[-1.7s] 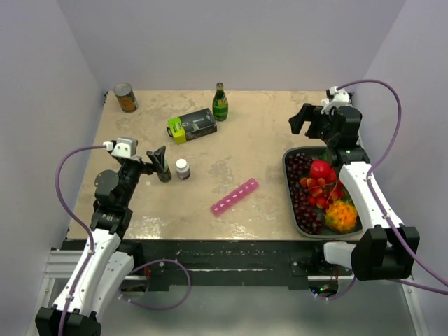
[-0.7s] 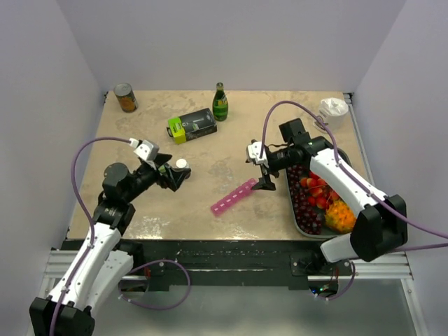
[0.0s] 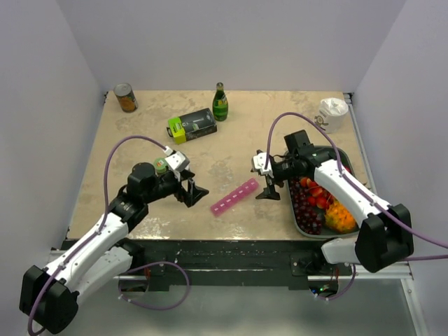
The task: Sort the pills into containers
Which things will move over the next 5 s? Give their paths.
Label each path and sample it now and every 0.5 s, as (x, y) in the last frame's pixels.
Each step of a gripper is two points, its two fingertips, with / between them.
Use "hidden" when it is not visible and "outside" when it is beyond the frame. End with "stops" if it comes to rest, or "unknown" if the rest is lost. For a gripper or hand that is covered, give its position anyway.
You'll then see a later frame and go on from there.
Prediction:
robot's left gripper: (195, 175)/(208, 191) (198, 176)/(210, 194) (202, 178)/(212, 198) (216, 188)/(223, 211) (218, 187)/(225, 210) (219, 188)/(227, 210) (223, 190)/(230, 210) (226, 195)/(230, 211) (227, 198)/(227, 200) (225, 198)/(225, 200) (223, 189)/(226, 203)

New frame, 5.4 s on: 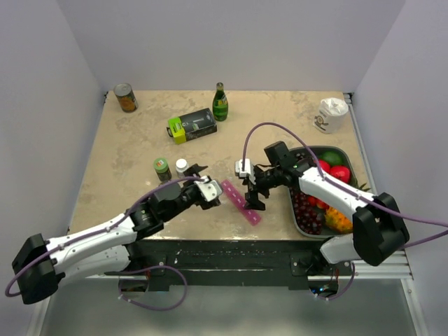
pink pill organizer: (240, 202) (240, 202) (239, 204) (233, 204) (222, 203) (211, 202) (209, 202) (209, 202) (211, 200) (215, 201) (215, 201)
robot's left gripper: (207, 167)/(220, 188) (186, 169)/(204, 189) (182, 170)/(201, 190) (182, 170)/(200, 190) (179, 170)/(198, 191) (198, 179)/(210, 204) (209, 186)/(211, 208) (209, 192)/(210, 209) (210, 194)/(210, 204) (217, 197)/(218, 207) (216, 196)/(218, 206)
robot's right gripper: (244, 208)/(243, 185) (234, 209)/(243, 187) (234, 213)/(245, 194) (232, 210)/(236, 200) (215, 212)/(210, 193) (245, 186)/(244, 162) (247, 197)/(242, 173) (247, 196)/(242, 172) (248, 200)/(241, 176) (241, 204)/(235, 182) (239, 206)/(235, 189)

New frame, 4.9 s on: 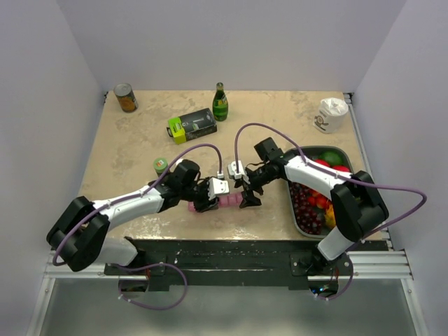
white pill bottle: (183, 169) (183, 169) (183, 169) (183, 169) (183, 169) (183, 169) hidden (183, 169) (183, 169) (183, 169) (193, 171)
robot's left gripper: (217, 197)/(218, 207) (215, 193)/(217, 203) (210, 196)/(212, 207) (213, 196)/(214, 206) (215, 197)/(216, 207) (214, 188)/(218, 198) (207, 171)/(218, 187) (175, 155)/(195, 161) (174, 158)/(192, 162) (176, 160)/(191, 164) (184, 163)/(193, 166)
robot's right gripper: (240, 207)/(235, 188) (237, 199)/(235, 190) (231, 201)/(230, 193) (233, 183)/(236, 176) (235, 179)/(239, 173) (241, 172)/(249, 158) (245, 175)/(252, 161) stops

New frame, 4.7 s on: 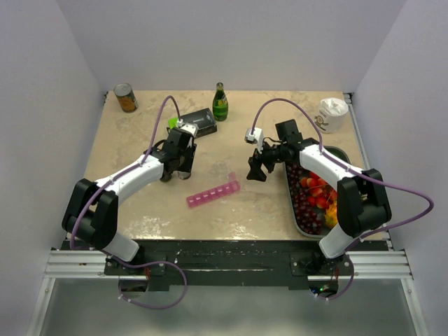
white pill bottle: (183, 169) (200, 172) (214, 174) (214, 174) (214, 174) (215, 170) (219, 174) (228, 182) (228, 184) (227, 186) (224, 189)
robot's left gripper: (178, 163)/(188, 165) (194, 165)/(203, 169) (206, 163)/(220, 171) (173, 154)/(196, 164) (160, 161)/(184, 171) (160, 161)/(184, 171) (191, 170)/(206, 190) (215, 179)/(225, 203) (221, 181)/(230, 206) (220, 176)/(232, 198) (225, 183)/(230, 192)
robot's right gripper: (247, 178)/(252, 162) (247, 178)/(252, 162) (247, 181)/(250, 165) (231, 176)/(231, 154) (212, 178)/(215, 158) (211, 171)/(213, 162) (220, 164)/(222, 155) (229, 182)/(230, 172) (227, 183)/(227, 174) stops

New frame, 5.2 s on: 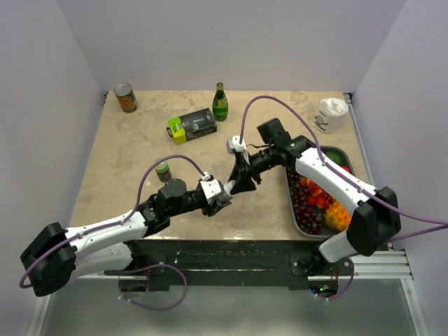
white bottle cap: (231, 186) (237, 196) (230, 187) (231, 189) (232, 191) (233, 193) (233, 191) stops
robot's left gripper: (226, 189)/(231, 202) (227, 196)/(230, 211) (224, 187)/(229, 201) (223, 186)/(230, 199) (226, 197)/(229, 212) (226, 193)/(230, 207) (226, 191)/(231, 205) stops
robot's right gripper: (230, 191)/(228, 182) (239, 198)/(232, 172) (232, 188)/(238, 172) (228, 187)/(230, 182) (235, 202)/(231, 193) (240, 196)/(238, 172) (230, 193)/(236, 175) (230, 195)/(237, 180) (241, 193)/(249, 179) (240, 209)/(235, 187) (230, 195)/(229, 180)

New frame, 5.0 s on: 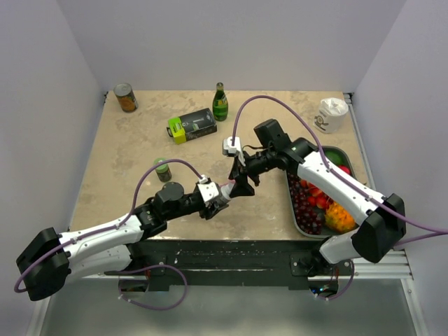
white pill bottle: (223, 195) (222, 199) (223, 202) (219, 198) (212, 194) (202, 189) (199, 188) (207, 200) (217, 200) stops
white bottle cap: (231, 188) (231, 195) (232, 200) (241, 201) (240, 205) hidden hidden hidden (262, 196) stops
robot's left gripper: (223, 191)/(228, 204) (222, 194)/(227, 208) (224, 197)/(227, 212) (219, 193)/(224, 208) (209, 187)/(216, 201) (196, 179)/(205, 192) (196, 180)/(204, 194) (206, 194)/(212, 208) (217, 192)/(221, 207) stops
robot's right gripper: (230, 195)/(229, 179) (233, 197)/(230, 188) (236, 196)/(230, 182) (243, 183)/(243, 173) (244, 209)/(245, 194) (239, 214)/(239, 197) (237, 206)/(238, 198) (258, 204)/(261, 187) (245, 204)/(234, 177) (227, 210)/(218, 191) (222, 206)/(217, 193)

